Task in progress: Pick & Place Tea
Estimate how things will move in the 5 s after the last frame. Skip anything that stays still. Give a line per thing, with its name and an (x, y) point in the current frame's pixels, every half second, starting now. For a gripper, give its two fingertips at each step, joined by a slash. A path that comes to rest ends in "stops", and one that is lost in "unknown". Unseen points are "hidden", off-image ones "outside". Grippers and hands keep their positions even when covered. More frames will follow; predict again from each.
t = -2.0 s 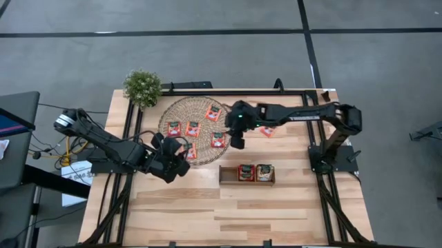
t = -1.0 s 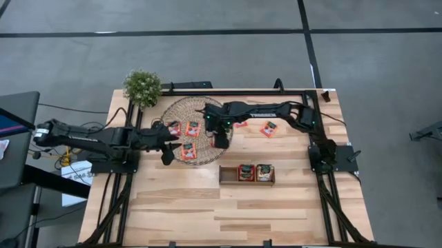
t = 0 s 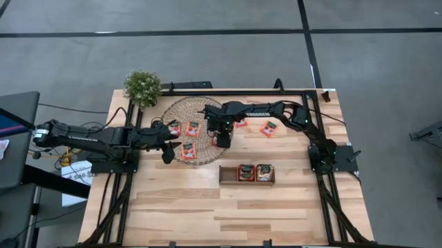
red tea packet: (218, 140) (217, 139) (217, 133) (224, 142) hidden hidden (245, 170) stops
robot's right gripper: (221, 140)/(221, 133) (221, 136)/(222, 135) (219, 128)/(219, 128) (229, 134)/(229, 134) (230, 142)/(230, 142) (245, 169)/(245, 169) (251, 168)/(251, 168) (250, 165)/(250, 165) stops

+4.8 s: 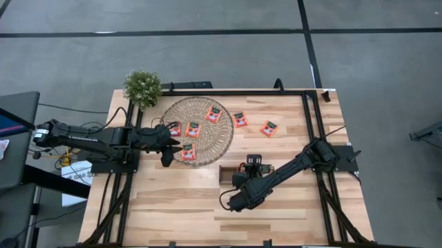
robot's left gripper: (181, 143)/(183, 148) (181, 143)/(183, 148) (181, 143)/(183, 148) (181, 143)/(183, 148) (180, 129)/(183, 135) (175, 121)/(178, 126) (176, 117)/(179, 122) (172, 118)/(177, 127) (173, 115)/(178, 125) (172, 120)/(176, 129) (172, 122)/(175, 129)
robot's right gripper: (250, 166)/(250, 166) (250, 167)/(250, 162) (251, 161)/(251, 157) (260, 132)/(260, 131) (272, 117)/(273, 116) (272, 117)/(273, 117) (273, 117)/(273, 116) (271, 120)/(272, 120) stops

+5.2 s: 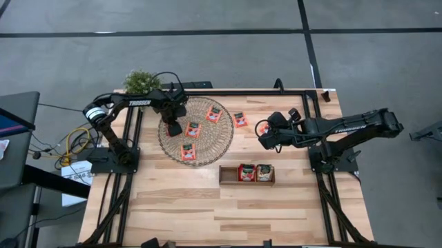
red tea packet: (174, 129) (176, 129) (177, 130) (177, 131) (177, 131) (176, 121) (190, 116) (199, 121) (197, 135) (190, 145) (190, 145)
robot's left gripper: (172, 123)/(175, 129) (176, 122)/(177, 124) (176, 124)/(176, 124) (177, 125)/(177, 125) (175, 123)/(175, 123) (173, 119)/(173, 119) (188, 110)/(188, 110) (198, 117)/(198, 117) (202, 122)/(202, 122) (185, 124)/(185, 124) (170, 122)/(170, 122)
robot's right gripper: (268, 122)/(269, 121) (268, 122)/(269, 121) (268, 122)/(268, 121) (268, 122)/(268, 121) (267, 121)/(268, 121) (264, 121)/(264, 120) (244, 117)/(245, 116) (227, 113)/(230, 106) (208, 118)/(210, 108) (209, 128)/(210, 118) (199, 132)/(199, 124)

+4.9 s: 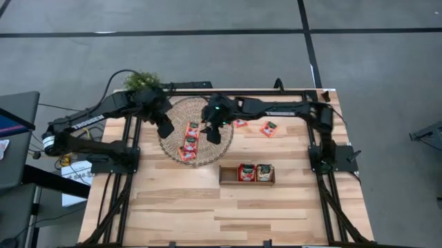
red tea packet: (190, 145) (190, 145) (190, 145) (190, 145) (190, 145) (190, 145) (191, 145) (193, 144) (195, 142) (204, 132) hidden
robot's right gripper: (201, 131)/(202, 122) (193, 141)/(193, 133) (192, 143)/(193, 136) (192, 146)/(193, 139) (193, 144)/(195, 136) (193, 140)/(196, 132) (197, 144)/(199, 137) (199, 141)/(199, 139) (198, 136)/(198, 136) (210, 121)/(210, 121) (233, 113)/(233, 113)

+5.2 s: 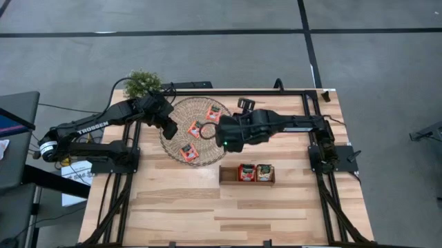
red tea packet: hidden hidden (248, 162) hidden (248, 172) (248, 172) (247, 173) hidden hidden hidden hidden
robot's right gripper: (233, 118)/(233, 118) (250, 137)/(250, 137) (253, 159)/(253, 159) (253, 166)/(253, 166) (252, 167)/(252, 167) (253, 169)/(253, 169) (253, 170)/(254, 166) (252, 161)/(253, 158) (250, 159)/(251, 156) (247, 164)/(248, 161) (247, 166)/(248, 163)

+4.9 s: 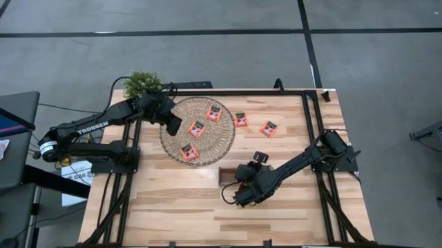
orange tea packet: (269, 129) (269, 129) (269, 129) (269, 129) (269, 129) (269, 129) (269, 129) hidden hidden (249, 114) (229, 115)
robot's left gripper: (182, 120)/(182, 120) (183, 120)/(183, 120) (185, 125)/(185, 125) (184, 124)/(184, 124) (184, 123)/(184, 123) (184, 122)/(184, 122) (186, 120)/(186, 120) (186, 120)/(186, 120) (186, 120)/(186, 120) (192, 117)/(192, 117) (207, 119)/(208, 120)
robot's right gripper: (247, 166)/(248, 164) (247, 149)/(249, 146) (267, 110)/(270, 107) (276, 114)/(280, 110) (272, 117)/(279, 110) (272, 126)/(279, 119) (270, 131)/(277, 124) (271, 130)/(275, 125) (273, 128)/(273, 128) (256, 119)/(256, 119) (230, 113)/(230, 113)

